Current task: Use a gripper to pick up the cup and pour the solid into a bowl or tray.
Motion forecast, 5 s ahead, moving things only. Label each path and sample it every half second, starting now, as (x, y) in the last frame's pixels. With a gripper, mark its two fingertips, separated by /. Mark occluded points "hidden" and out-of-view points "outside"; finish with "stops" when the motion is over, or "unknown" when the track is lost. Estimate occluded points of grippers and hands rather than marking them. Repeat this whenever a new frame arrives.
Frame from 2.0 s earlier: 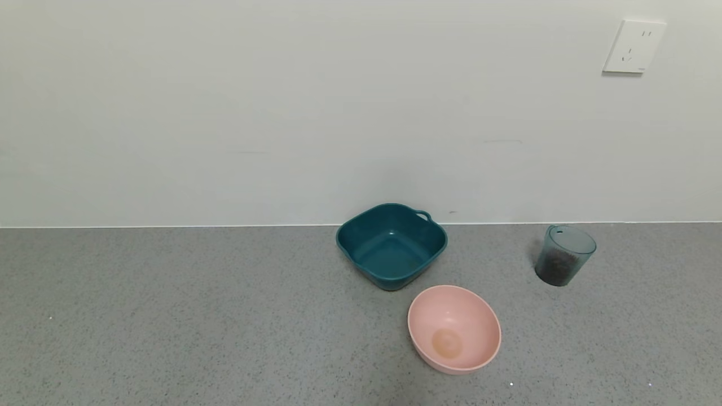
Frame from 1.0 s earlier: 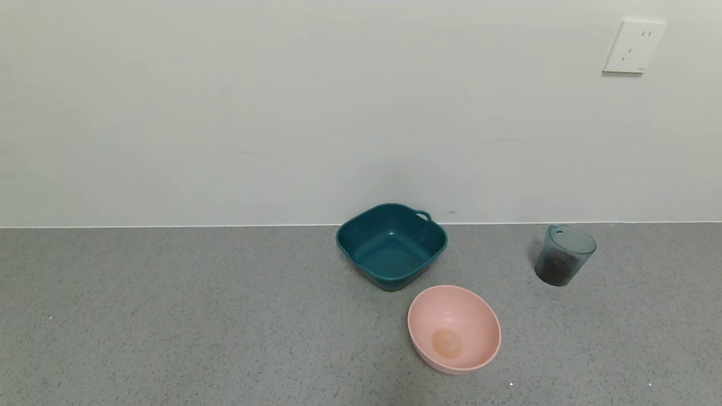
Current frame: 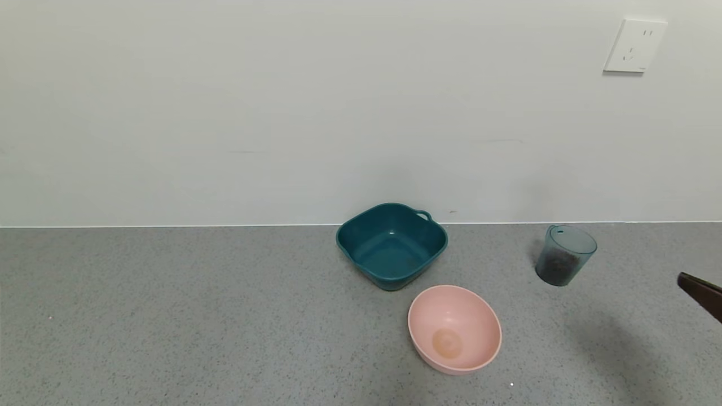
robot's right gripper: (695, 279)/outside (607, 298)/(669, 296) (573, 297)/(627, 296) (556, 294)/(606, 295) (547, 287)/(594, 290) (542, 269)/(587, 273) (540, 258)/(584, 263) (536, 253)/(578, 257) (534, 252)/(575, 256) stops

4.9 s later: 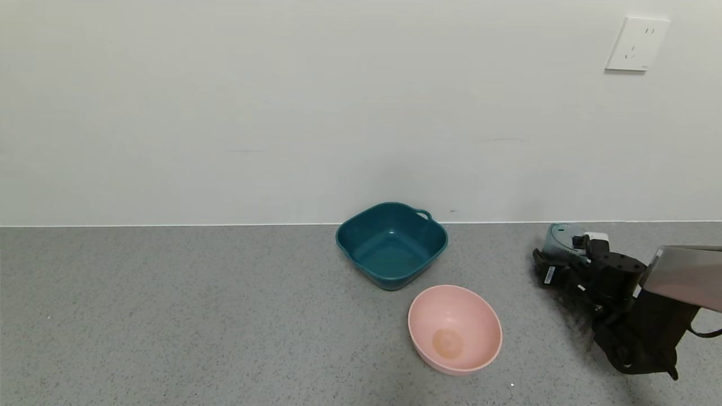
translucent blue ribbed cup: (563, 254) (565, 247) (564, 227) (541, 200) (516, 189) (491, 192) (469, 194) (454, 197) (444, 202) (439, 205) (437, 207)
brown coffee beans: (556, 265) (558, 258) (558, 239) (538, 215) hidden hidden hidden hidden hidden hidden hidden
robot's right gripper: (539, 252)/(572, 256) (540, 247)/(574, 250) (540, 229)/(575, 230) (524, 203)/(560, 198) (497, 197)/(530, 185) (478, 208)/(507, 188) (463, 209)/(490, 185) (454, 213)/(477, 187) (447, 219)/(467, 189) (445, 222)/(459, 190) (450, 223)/(458, 189)

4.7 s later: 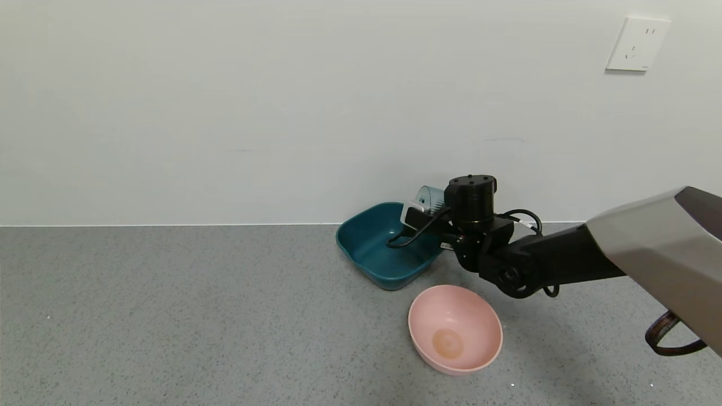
brown coffee beans: hidden hidden hidden (420, 236) (400, 259) (395, 264) stops

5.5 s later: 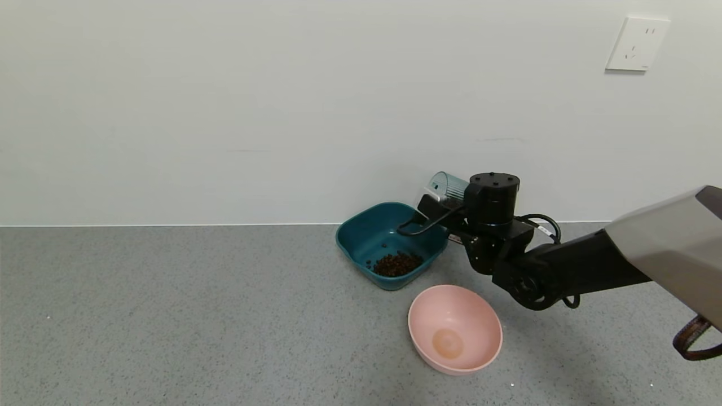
translucent blue ribbed cup: (455, 197) (466, 196) (482, 200) (500, 203) (517, 207) (531, 215) (534, 227) (526, 235) (518, 240) stops
robot's right gripper: (455, 213)/(473, 181) (459, 212)/(485, 184) (466, 220)/(502, 204) (479, 214)/(520, 210) (492, 213)/(531, 213) (511, 218)/(551, 220) (512, 230)/(550, 233) (506, 238)/(541, 241) (499, 240)/(533, 243) (495, 243)/(529, 245) (493, 243)/(532, 246)

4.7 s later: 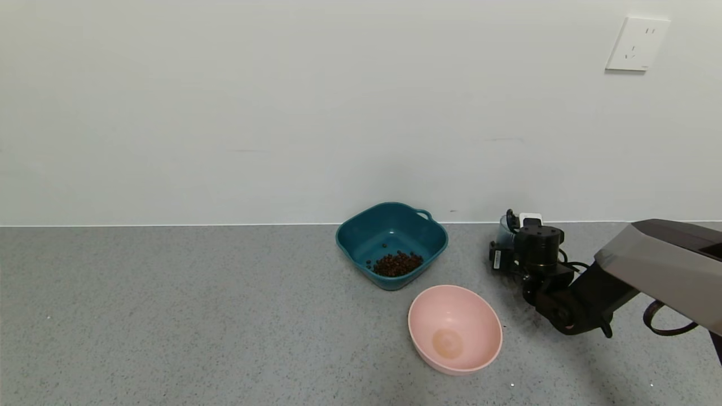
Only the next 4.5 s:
robot's right gripper: (494, 243)/(530, 246) (494, 243)/(534, 246) (497, 247)/(540, 247) (515, 248)/(563, 245) (560, 254)/(618, 247) (647, 278)/(714, 264) outside outside outside outside

